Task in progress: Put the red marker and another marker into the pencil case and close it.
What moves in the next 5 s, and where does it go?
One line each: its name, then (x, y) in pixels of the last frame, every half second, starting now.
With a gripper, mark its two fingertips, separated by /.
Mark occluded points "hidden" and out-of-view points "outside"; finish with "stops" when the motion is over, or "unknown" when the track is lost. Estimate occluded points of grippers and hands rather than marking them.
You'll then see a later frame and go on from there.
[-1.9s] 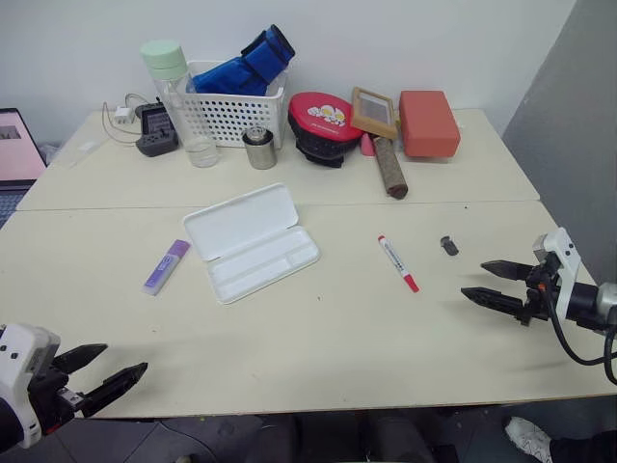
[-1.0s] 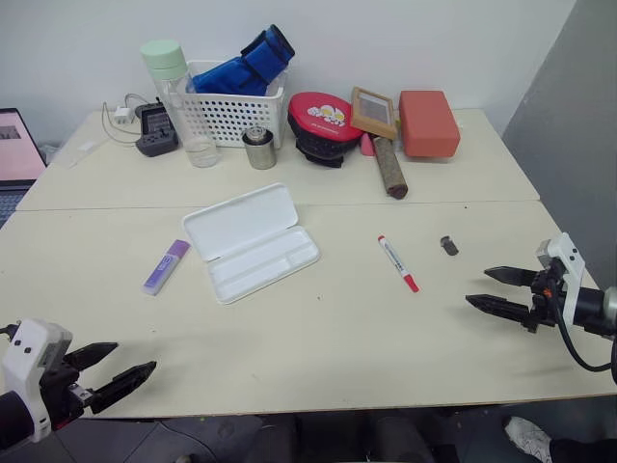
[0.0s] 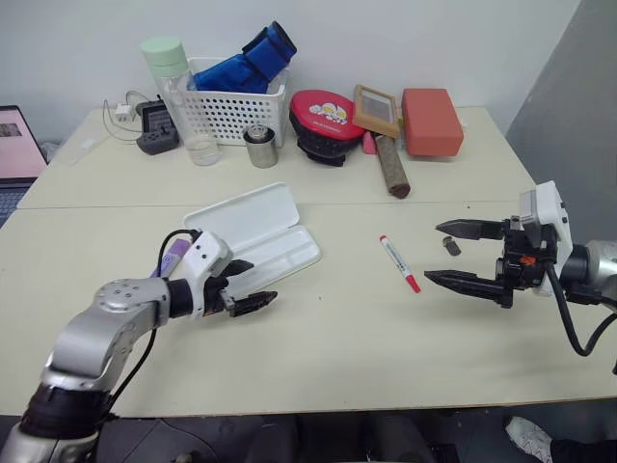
white pencil case: (253, 243) (253, 243) (253, 243) (291, 252) (312, 260) stops
red and white marker: (400, 264) (400, 264) (400, 264) (400, 264) (400, 264) (400, 264) (400, 264) (400, 264) (400, 264) (400, 264) (414, 275)
left gripper: (254, 265)/(278, 293) (276, 269)/(288, 289) (278, 273)/(285, 281) (305, 290)/(309, 297) (319, 300)/(322, 308) (322, 301)/(325, 317) (327, 294)/(331, 328) (332, 253)/(345, 294) (338, 222)/(361, 263) (340, 223)/(362, 265) (326, 231)/(345, 274)
right gripper: (436, 228)/(424, 273) (427, 225)/(415, 274) (429, 227)/(416, 277) (432, 232)/(419, 282) (437, 236)/(421, 284) (437, 236)/(421, 285) (435, 237)/(419, 286) (435, 229)/(410, 261) (408, 247)/(378, 274) (406, 255)/(391, 270) (418, 269)/(409, 277)

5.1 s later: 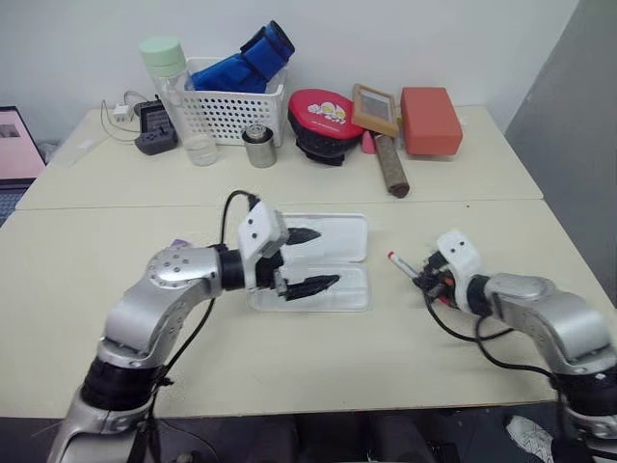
red and white marker: (418, 279) (362, 270) (324, 275) (314, 275) (315, 281) stops
purple highlighter: (167, 266) hidden hidden hidden hidden hidden (167, 266) (175, 267) (216, 270) (256, 272) (294, 280)
left gripper: (321, 233)/(339, 277) (243, 258)/(259, 304) (248, 260)/(265, 307) (247, 258)/(266, 303) (243, 254)/(264, 297) (207, 243)/(236, 274) (137, 253)/(177, 262) (157, 264)/(191, 274) (202, 265)/(226, 279) (248, 266)/(261, 284) (289, 271)/(294, 291)
right gripper: (422, 272)/(413, 280) (365, 264)/(362, 275) (326, 269)/(325, 280) (314, 267)/(314, 280) (312, 260)/(313, 285) (304, 238)/(306, 286) (311, 223)/(307, 275) (310, 222)/(306, 275) (324, 222)/(319, 275) (337, 223)/(332, 276) (357, 226)/(351, 278)

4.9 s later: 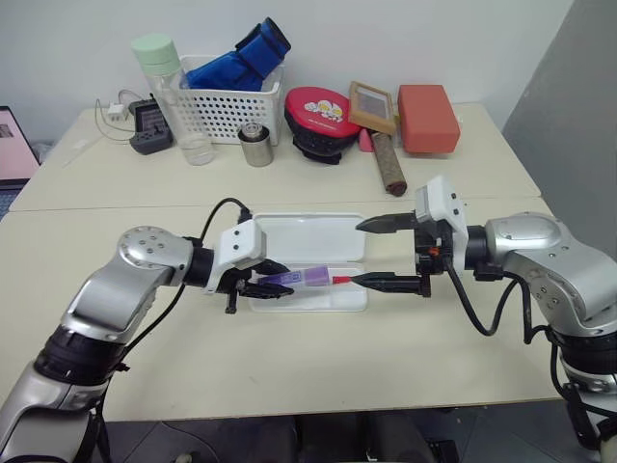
purple highlighter: (294, 279) (293, 284) (293, 289) (293, 294) stops
small dark gray sharpener: hidden hidden hidden hidden hidden (450, 246) (450, 246) (449, 244) (368, 272) (349, 286) (352, 294)
left gripper: (289, 270)/(294, 290) (289, 275)/(293, 294) (289, 279)/(292, 298) (291, 283)/(292, 302) (298, 276)/(296, 312) (359, 221)/(374, 264) (386, 209)/(406, 253) (381, 208)/(402, 250) (310, 246)/(320, 292) (284, 250)/(292, 297) (282, 249)/(291, 295)
right gripper: (356, 227)/(351, 279) (360, 226)/(353, 277) (365, 225)/(354, 275) (368, 224)/(356, 274) (370, 227)/(357, 275) (443, 225)/(412, 251) (455, 231)/(432, 246) (449, 236)/(441, 245) (364, 266)/(362, 276) (342, 281)/(341, 290) (342, 278)/(340, 304)

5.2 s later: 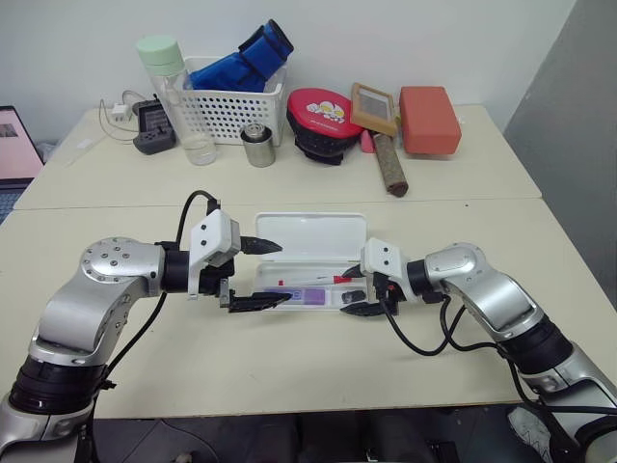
white pencil case: (310, 261) (310, 261) (310, 261) (310, 261) (310, 261) (310, 261) (310, 261) (309, 262) (307, 266) (306, 275) (306, 281)
left gripper: (282, 249)/(292, 295) (282, 253)/(292, 299) (295, 290)/(305, 333) (304, 311)/(311, 338) (308, 320)/(311, 325) (313, 319)/(315, 324) (316, 313)/(318, 317) stops
right gripper: (342, 275)/(340, 310) (342, 258)/(340, 301) (337, 180)/(333, 203) (333, 182)/(331, 188) (327, 199)/(325, 203) (319, 211)/(318, 215) (320, 201)/(318, 205) (329, 199)/(328, 203) (325, 215)/(323, 219) (320, 238)/(318, 242) (317, 248)/(316, 252)

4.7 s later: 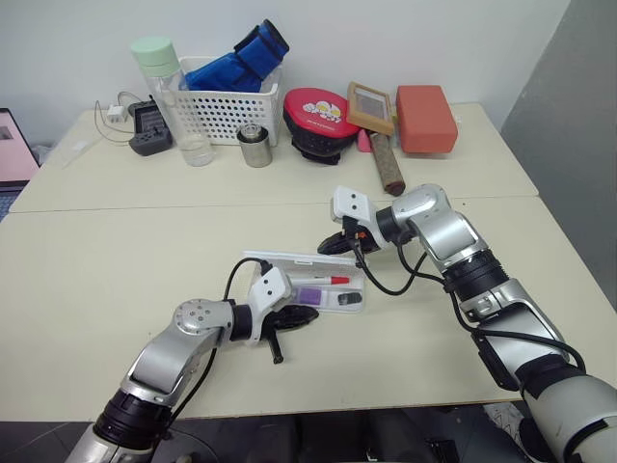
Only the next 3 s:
left gripper: (316, 311)/(319, 314) (318, 315)/(321, 320) (311, 313)/(314, 317) (308, 310)/(311, 315) (308, 310)/(312, 313) (286, 280)/(290, 283) (248, 230)/(254, 233)
right gripper: (318, 248)/(317, 252) (316, 249)/(315, 253) (316, 250)/(315, 254) (315, 257)/(314, 260) (313, 267)/(312, 271) (329, 262)/(327, 268) (358, 247)/(356, 258)

